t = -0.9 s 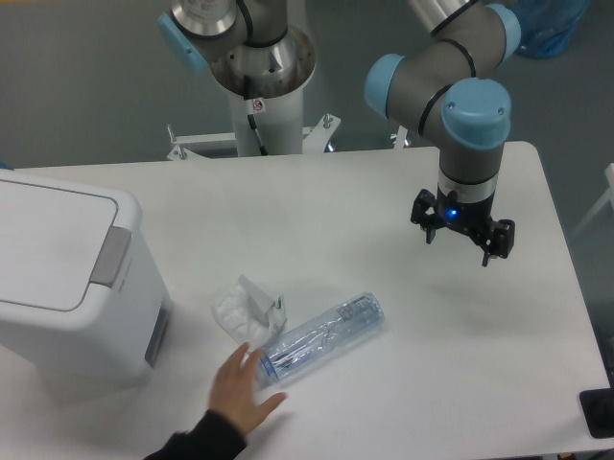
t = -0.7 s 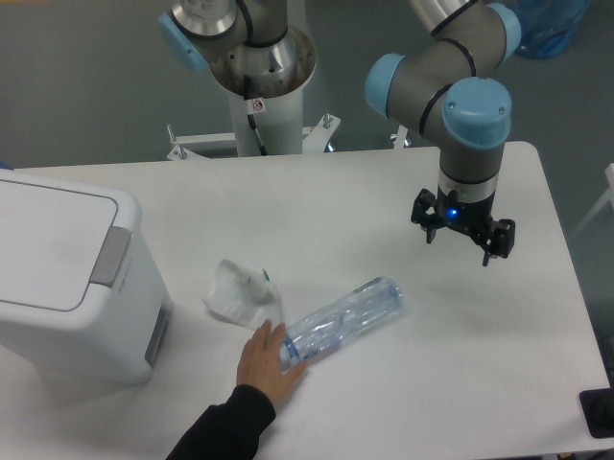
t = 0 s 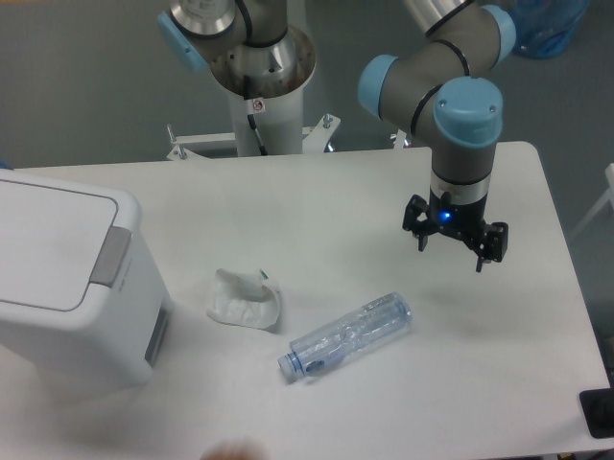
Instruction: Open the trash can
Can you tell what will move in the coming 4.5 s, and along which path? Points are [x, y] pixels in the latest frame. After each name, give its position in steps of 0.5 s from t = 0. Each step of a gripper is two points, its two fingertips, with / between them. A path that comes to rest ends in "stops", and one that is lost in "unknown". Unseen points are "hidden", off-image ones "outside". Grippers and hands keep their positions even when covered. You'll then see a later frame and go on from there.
gripper: [480, 266]/[427, 246] [431, 288]/[372, 280] [369, 281]/[305, 278] [322, 269]/[252, 262] [256, 267]/[184, 254] [205, 283]/[132, 266] [195, 284]/[123, 267] [188, 284]/[116, 266] [189, 287]/[118, 269] [218, 278]/[145, 263]

